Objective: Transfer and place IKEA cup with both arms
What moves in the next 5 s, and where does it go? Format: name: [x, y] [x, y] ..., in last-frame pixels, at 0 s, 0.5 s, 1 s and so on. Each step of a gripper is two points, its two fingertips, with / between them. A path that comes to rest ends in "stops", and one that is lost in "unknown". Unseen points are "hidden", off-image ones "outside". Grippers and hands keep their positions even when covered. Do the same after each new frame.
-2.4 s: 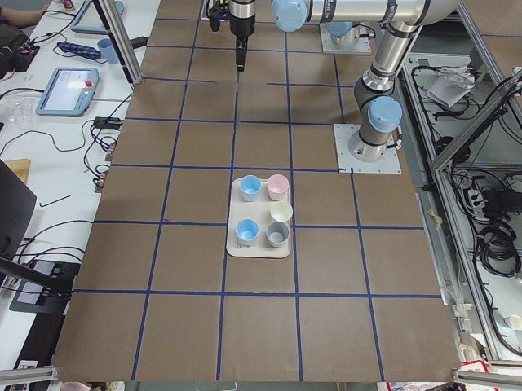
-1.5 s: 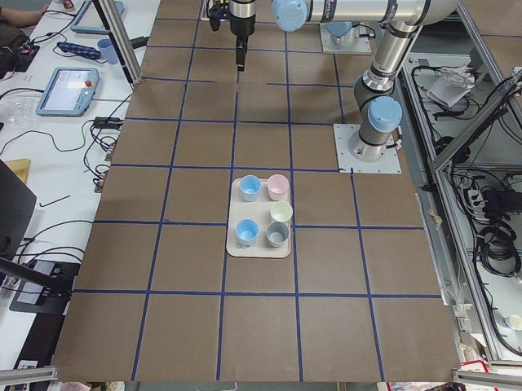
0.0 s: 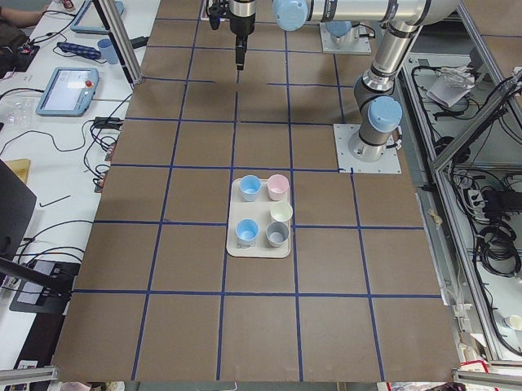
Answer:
robot's left gripper: [240, 70]/[242, 52] [240, 66]/[242, 47] [243, 65]/[244, 42] [244, 52]/[243, 24] [242, 18]/outside [239, 13]/outside [242, 5]/outside [248, 1]/outside outside outside outside

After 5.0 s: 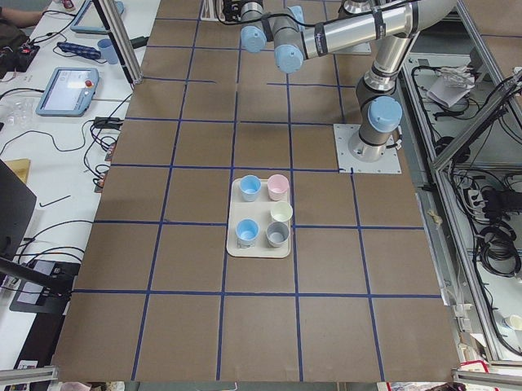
yellow cup: hidden hidden hidden hidden hidden hidden hidden [248, 112] [248, 144] [248, 185] [247, 201]
robot's left gripper: outside outside outside outside outside [249, 3]/[249, 2] [245, 60]/[245, 59] [245, 110]/[245, 110] [248, 164]/[248, 163] [244, 201]/[244, 200] [242, 214]/[242, 214]

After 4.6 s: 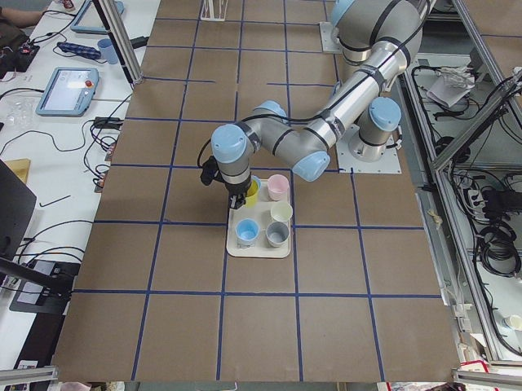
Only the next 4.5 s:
yellow cup: [248, 192] [246, 203] [248, 203] [249, 205] stops
robot's left gripper: [243, 205]/[243, 204] [242, 213]/[242, 213] [243, 212]/[244, 211] [245, 214]/[245, 213] [246, 216]/[247, 215] [240, 224]/[248, 208] [235, 218]/[245, 198] [221, 174]/[231, 155] [224, 108]/[230, 89] [246, 67]/[247, 50]

